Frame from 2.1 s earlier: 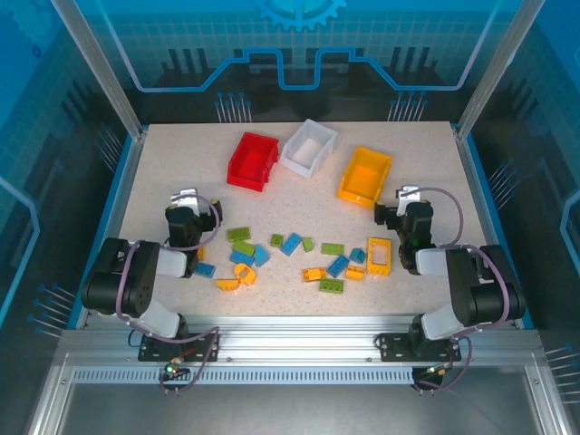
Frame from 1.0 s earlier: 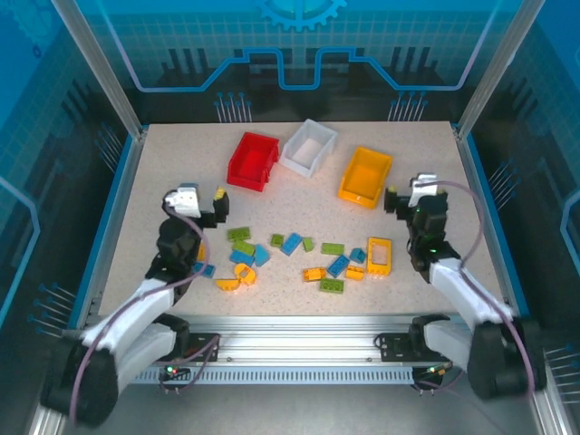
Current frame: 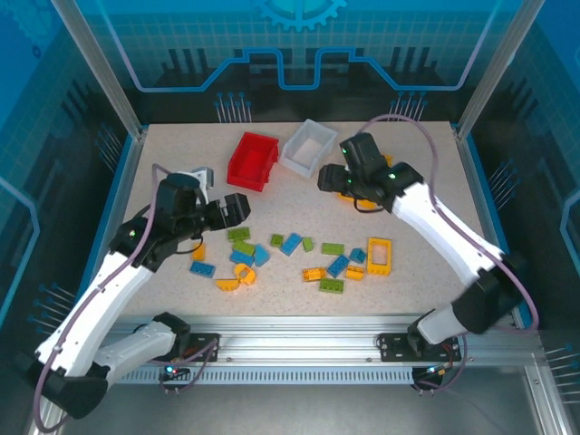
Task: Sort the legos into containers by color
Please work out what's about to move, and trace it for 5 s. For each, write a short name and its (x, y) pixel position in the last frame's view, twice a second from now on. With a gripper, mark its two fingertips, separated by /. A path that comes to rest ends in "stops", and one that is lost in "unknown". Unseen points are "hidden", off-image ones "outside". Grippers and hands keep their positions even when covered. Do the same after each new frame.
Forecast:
red bin: (253, 161) (253, 161) (253, 161) (253, 161) (249, 163) (237, 178) (236, 188) stops
white bin: (308, 148) (308, 148) (307, 148) (307, 158) (310, 169) (297, 182) (288, 187) (289, 185) stops
robot's left gripper: (216, 210)/(245, 203) (236, 188)/(264, 185) (242, 180)/(263, 176) (256, 167)/(274, 165) (259, 172)/(269, 172) (248, 188)/(252, 188) (251, 194)/(255, 194) (252, 197)/(266, 195) (250, 180)/(269, 175) (265, 211)/(287, 208) (248, 233)/(267, 232)
robot's right gripper: (326, 179)/(350, 183) (317, 150)/(336, 158) (311, 150)/(324, 156) (322, 158)/(325, 159) (327, 170)/(330, 171) (312, 180)/(315, 181) (301, 186)/(304, 186) (305, 181)/(310, 182) (309, 165)/(326, 167) (375, 169)/(394, 176) (376, 181)/(382, 182)

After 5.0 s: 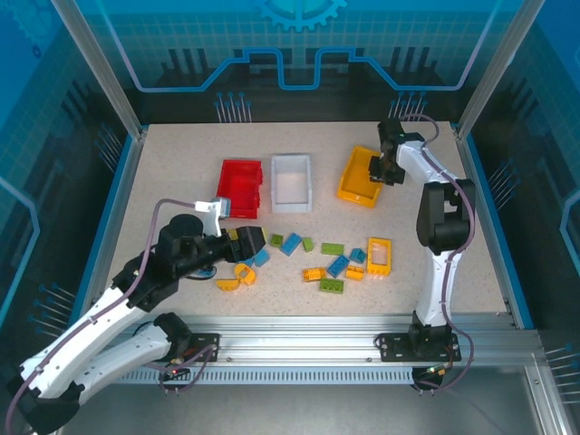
yellow bin: (363, 176) (338, 186) stops
green studded brick: (331, 285) (331, 285) (331, 285) (331, 285) (331, 285) hidden hidden (334, 284) hidden hidden (331, 191)
robot's left gripper: (248, 233)/(266, 232) (238, 241)/(258, 240) (237, 244)/(258, 242) (241, 245)/(261, 243) (256, 267)/(276, 267) (258, 270)/(278, 270) (257, 269)/(278, 270) (255, 274)/(274, 273) (261, 275)/(280, 273) (273, 244)/(294, 243) (278, 235)/(301, 236)
robot's right gripper: (376, 181)/(382, 182) (353, 186)/(358, 186) (347, 185)/(360, 185) (354, 186)/(374, 187) (338, 290)/(361, 285) (328, 297)/(353, 289) (325, 284)/(348, 277) (325, 280)/(339, 276) (330, 275)/(339, 272) (330, 193)/(340, 194) (327, 188)/(340, 190)

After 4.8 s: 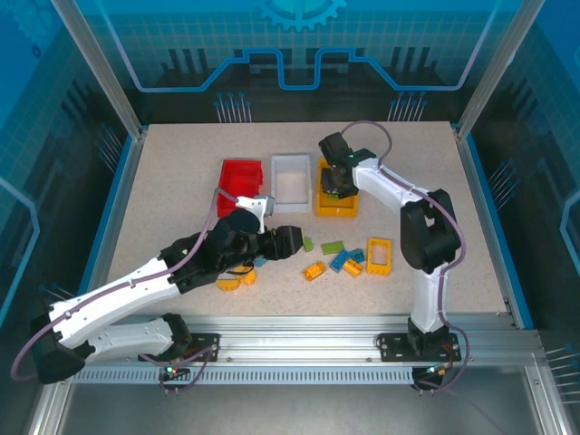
yellow window frame lego: (379, 256) (379, 256) (379, 256) (380, 256) (370, 240) (302, 187) (290, 180) (291, 186) stops
robot's left gripper: (278, 233)/(301, 233) (279, 238)/(302, 239) (303, 257)/(324, 260) (321, 268)/(341, 271) (308, 259)/(329, 263) (240, 206)/(262, 199) (238, 209)/(259, 202) (238, 214)/(259, 208) (231, 224)/(251, 217) (216, 251)/(237, 243) (198, 267)/(220, 254)
robot's right gripper: (330, 187)/(339, 188) (328, 183)/(344, 184) (388, 235)/(403, 240) (386, 255)/(395, 258) (387, 240)/(390, 240) (306, 180)/(308, 180) (296, 180)/(298, 180) (293, 181)/(302, 181) (288, 161)/(296, 161) (291, 221)/(298, 219) (280, 282)/(292, 275)

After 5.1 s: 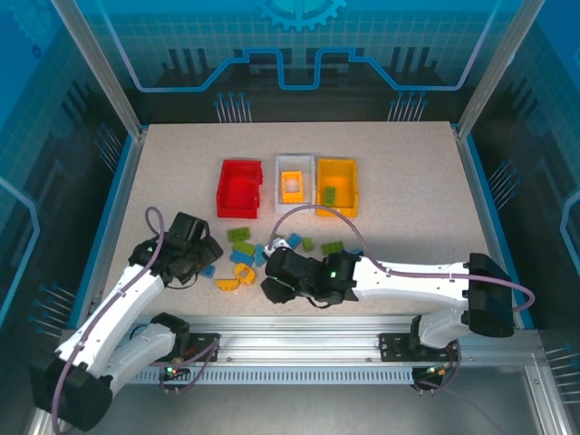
blue rectangular brick: (202, 269) (202, 269) (201, 271) hidden (227, 195) (241, 197) hidden (242, 191) stops
robot's left gripper: (192, 268)/(214, 252) (196, 278)/(212, 257) (201, 279)/(209, 268) (197, 254)/(201, 248) (227, 197)/(234, 194) (229, 201)/(245, 196) (239, 195)/(258, 190) (254, 259)/(273, 256) (255, 259)/(274, 255) stops
robot's right gripper: (268, 284)/(283, 274) (245, 282)/(266, 264) (247, 280)/(267, 264) (267, 250)/(287, 240) (278, 216)/(298, 213) (287, 220)/(309, 219) (326, 228)/(351, 227) (328, 260)/(352, 247) (326, 257)/(348, 243) (326, 254)/(347, 242) (328, 246)/(345, 238)

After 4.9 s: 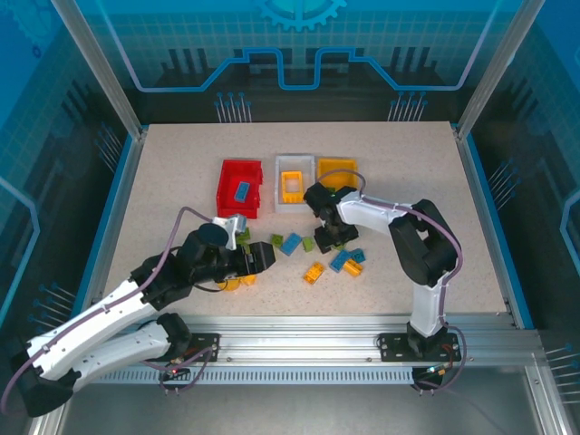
green rectangular brick: (336, 241) (338, 240) (341, 236) (342, 202) (340, 191) hidden hidden hidden (342, 198) stops
robot's left gripper: (257, 256)/(275, 253) (268, 257)/(285, 253) (278, 268)/(296, 266) (275, 256)/(295, 255) (277, 244)/(297, 243) (263, 248)/(285, 246) (247, 256)/(270, 252) (253, 265)/(274, 253) (256, 263)/(274, 250) stops
robot's right gripper: (328, 247)/(345, 239) (331, 239)/(347, 233) (333, 239)/(342, 236) (342, 190)/(351, 189) (335, 188)/(346, 188) (331, 179)/(346, 180) (301, 241)/(320, 233) (301, 270)/(322, 257) (304, 271)/(325, 258) stops

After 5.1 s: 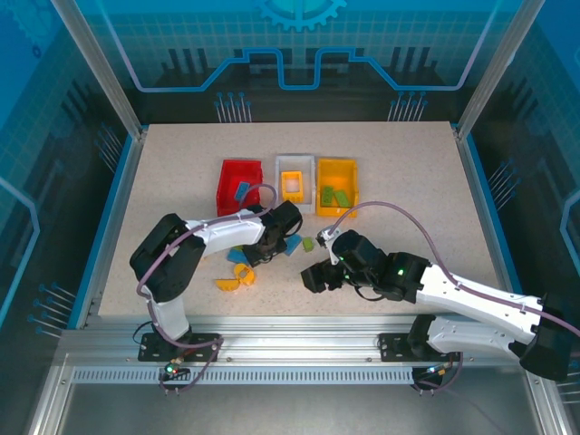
small yellow brick: (198, 251) (198, 251) (198, 251) (198, 251) (198, 251) (198, 251) (198, 251) (199, 251) (203, 251) (210, 251) hidden
robot's left gripper: (255, 259)/(272, 250) (259, 251)/(271, 246) (236, 196)/(249, 191) (234, 175)/(246, 173) (232, 183)/(250, 180) (206, 188)/(228, 181) (185, 249)/(209, 240) (192, 250)/(208, 243) (199, 255)/(215, 248) (206, 254)/(216, 250) (255, 204)/(266, 202)
robot's right gripper: (305, 273)/(326, 262) (307, 271)/(327, 260) (297, 245)/(319, 236) (276, 225)/(297, 218) (279, 223)/(301, 217) (283, 231)/(306, 224) (243, 273)/(263, 256) (241, 273)/(261, 256) (242, 272)/(261, 256) (248, 267)/(268, 252) (301, 212)/(325, 210)

